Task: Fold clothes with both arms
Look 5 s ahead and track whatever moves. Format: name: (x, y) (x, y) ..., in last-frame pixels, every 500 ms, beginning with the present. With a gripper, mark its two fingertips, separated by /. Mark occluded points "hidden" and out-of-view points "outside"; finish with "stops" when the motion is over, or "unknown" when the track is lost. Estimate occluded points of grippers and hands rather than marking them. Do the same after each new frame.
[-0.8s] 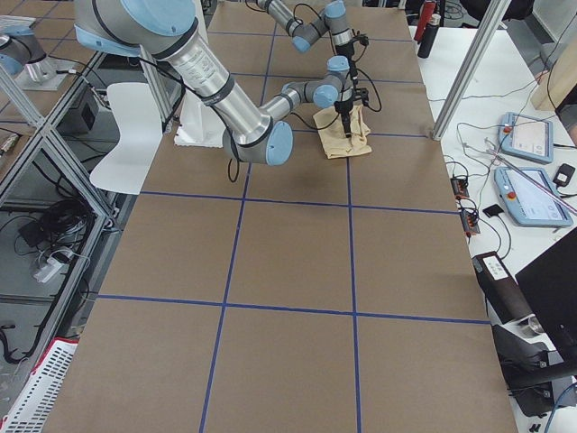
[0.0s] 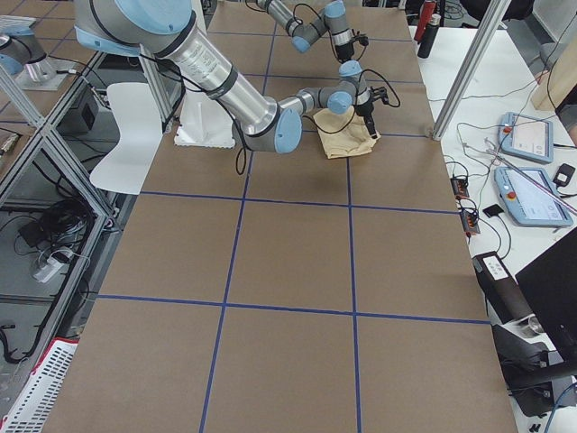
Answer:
robot's left gripper: (351, 81)/(355, 85) (350, 79)/(355, 83) (353, 70)/(356, 75) (350, 44)/(350, 50) (354, 14)/(352, 21) (348, 3)/(345, 12) (342, 2)/(339, 11) outside/(333, 1) outside stops
robot's right gripper: (371, 126)/(375, 138) (381, 122)/(385, 134) (388, 122)/(394, 135) (385, 135)/(392, 150) (377, 165)/(383, 184) (374, 191)/(378, 212) (370, 208)/(372, 232) (352, 240)/(357, 268) (319, 256)/(320, 288) (304, 271)/(304, 303) (304, 279)/(305, 312)

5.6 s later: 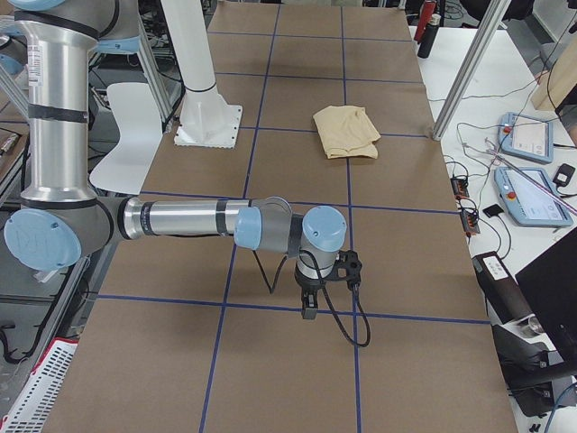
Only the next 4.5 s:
robot's right gripper: (305, 280)/(306, 313) (306, 280)/(307, 312) (306, 279)/(307, 311) (308, 273)/(309, 304) (315, 267)/(317, 298) (318, 273)/(320, 303) stops

